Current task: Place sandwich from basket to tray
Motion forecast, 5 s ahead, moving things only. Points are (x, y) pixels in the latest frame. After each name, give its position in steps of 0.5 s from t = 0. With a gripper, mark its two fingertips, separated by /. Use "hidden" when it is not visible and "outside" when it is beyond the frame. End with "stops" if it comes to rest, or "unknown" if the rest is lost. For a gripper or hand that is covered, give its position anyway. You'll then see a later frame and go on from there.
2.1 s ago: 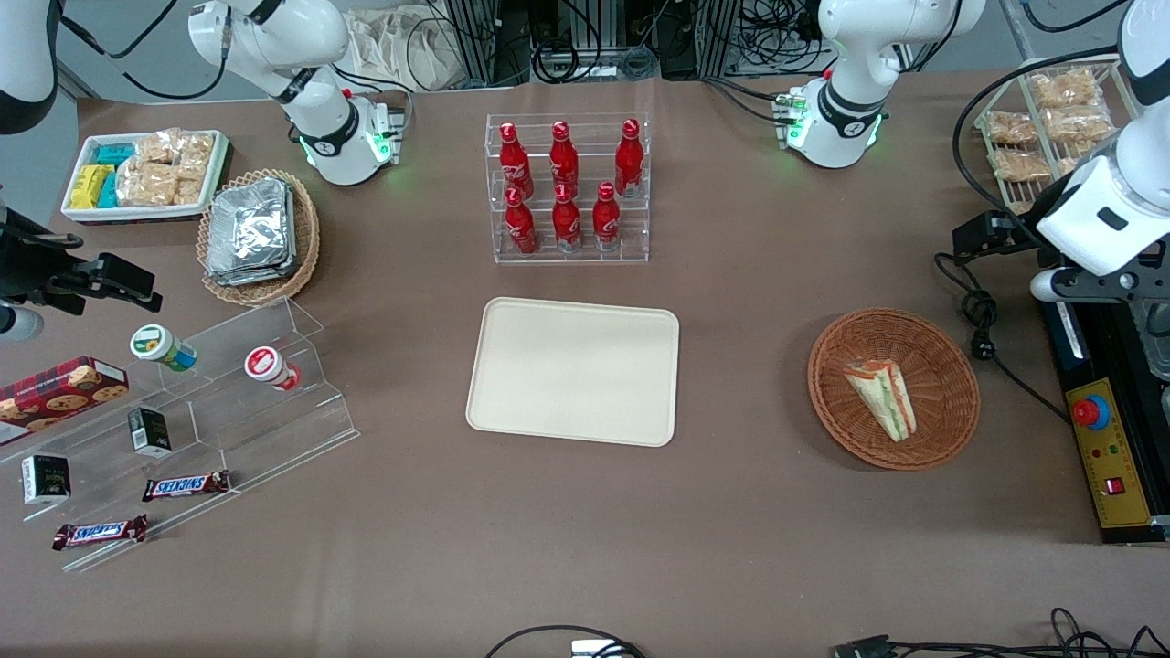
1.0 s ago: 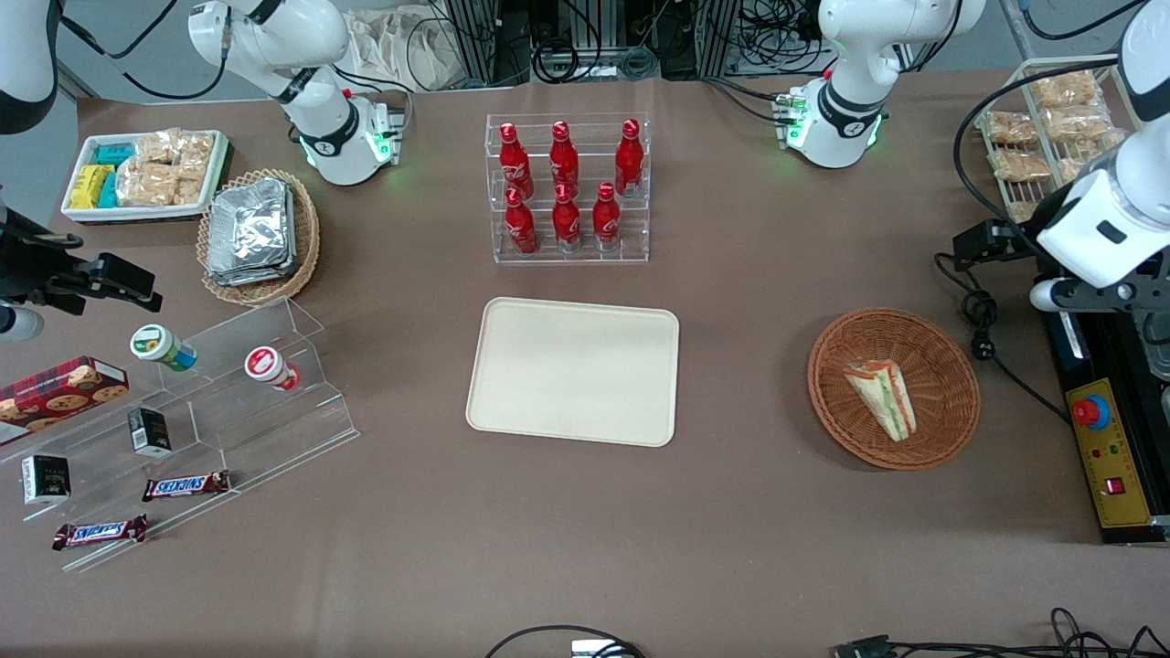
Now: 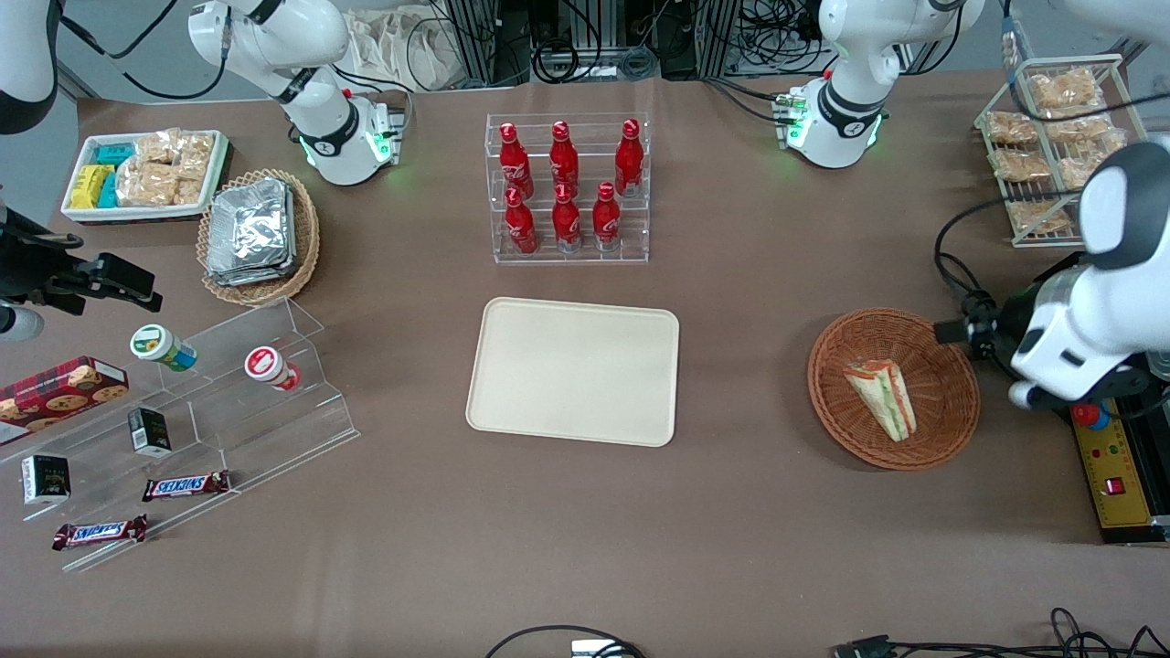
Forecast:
gripper: (940, 332)/(1004, 319) (903, 389)/(957, 371) (878, 411)/(927, 392) (864, 409)/(910, 389) (860, 404)/(904, 385) (870, 396)/(889, 388) (897, 399)/(907, 396) (823, 383)/(834, 383) (693, 347)/(703, 347) (654, 353)/(663, 354) (653, 352)/(661, 354)

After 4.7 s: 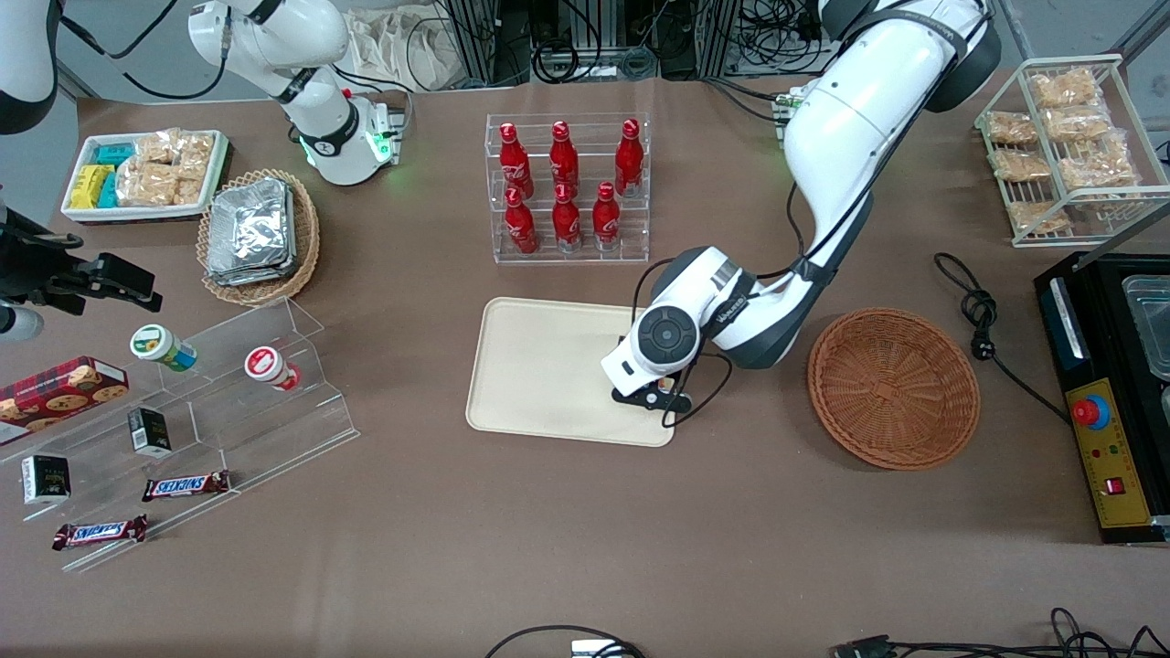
gripper: (652, 353)/(660, 355) (648, 353)/(666, 356) (644, 364)/(695, 370) (735, 366)/(801, 364) (893, 322)/(972, 319) (931, 296)/(1009, 293) (926, 280)/(1001, 281) (944, 275)/(1019, 275) (951, 272)/(1025, 274) stops

